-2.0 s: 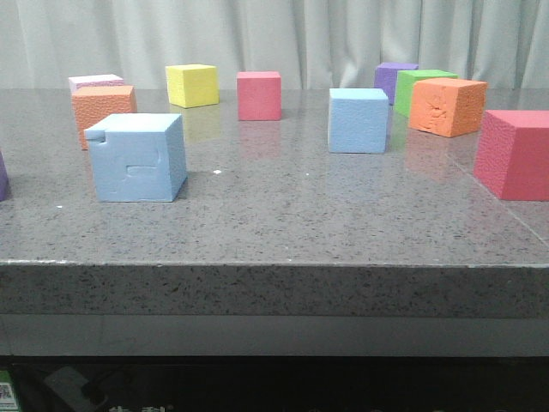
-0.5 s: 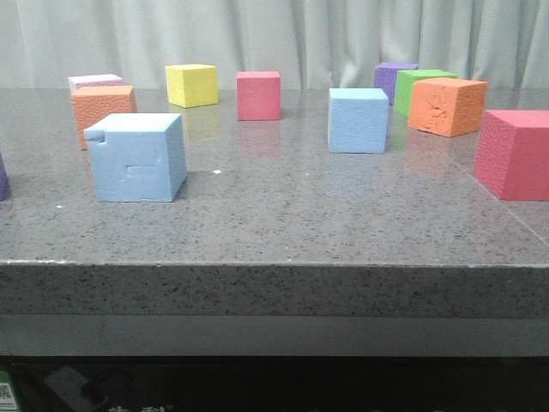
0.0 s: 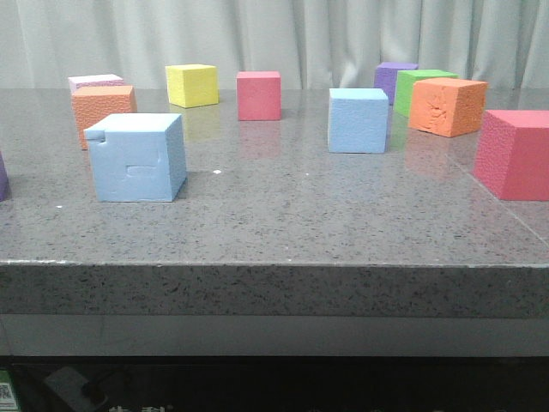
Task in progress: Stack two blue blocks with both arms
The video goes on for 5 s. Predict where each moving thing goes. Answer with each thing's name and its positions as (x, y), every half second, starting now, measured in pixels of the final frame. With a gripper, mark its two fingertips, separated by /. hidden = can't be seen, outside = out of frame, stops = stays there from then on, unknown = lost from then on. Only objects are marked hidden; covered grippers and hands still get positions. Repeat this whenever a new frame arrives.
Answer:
light blue foam block: (359, 120) (359, 120) (359, 120) (359, 120) (359, 120) (359, 120) (359, 120) (359, 120) (359, 120) (359, 120) (346, 116)
right gripper: outside outside outside outside outside outside outside outside (319, 59)/(394, 78) (325, 76)/(399, 90) (316, 87)/(388, 95)

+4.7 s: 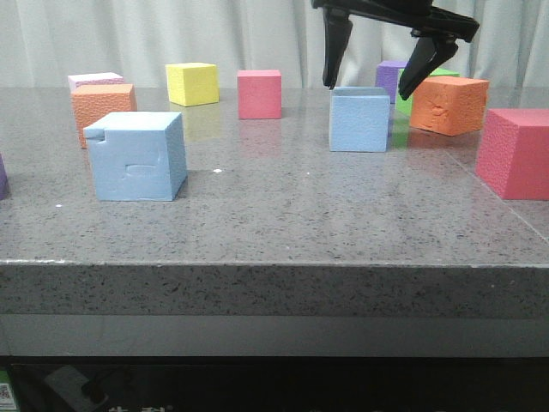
light blue foam block: (359, 120) (337, 112) (316, 104) (294, 96) (291, 123) (294, 137) (299, 141) stops
right gripper: (329, 88)/(403, 99) (306, 87)/(378, 92) (283, 86)/(352, 86) (260, 86)/(326, 79) (255, 114)/(322, 103) (252, 104)/(321, 100) (250, 66)/(324, 75) (250, 25)/(325, 36) outside outside outside

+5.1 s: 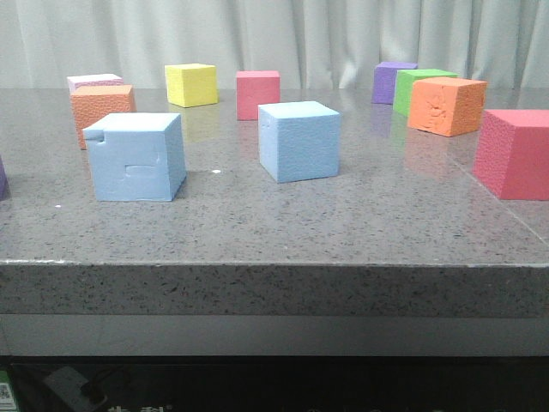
notched light blue foam block: (136, 156) (136, 156) (136, 156) (136, 156) (137, 156) (139, 148) (189, 43) (256, 27) (291, 47) (292, 58) (290, 73)
left gripper: outside outside outside outside (92, 143)/(191, 146) (97, 129)/(180, 142) outside (252, 29)/(330, 33) (254, 31)/(332, 35) (255, 42)/(332, 46) (254, 60)/(333, 61)

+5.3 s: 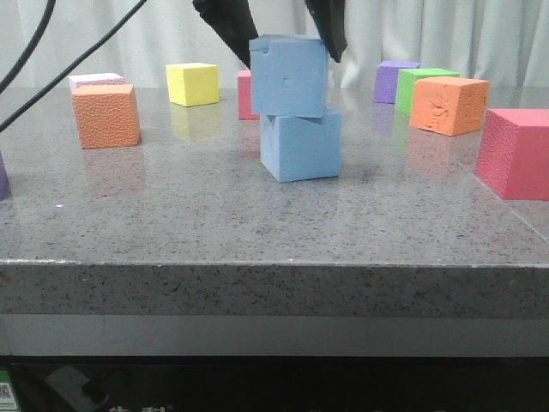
left gripper: (254, 67)/(338, 61) (253, 52)/(341, 43) (256, 18)/(346, 5) outside outside outside outside outside outside outside outside

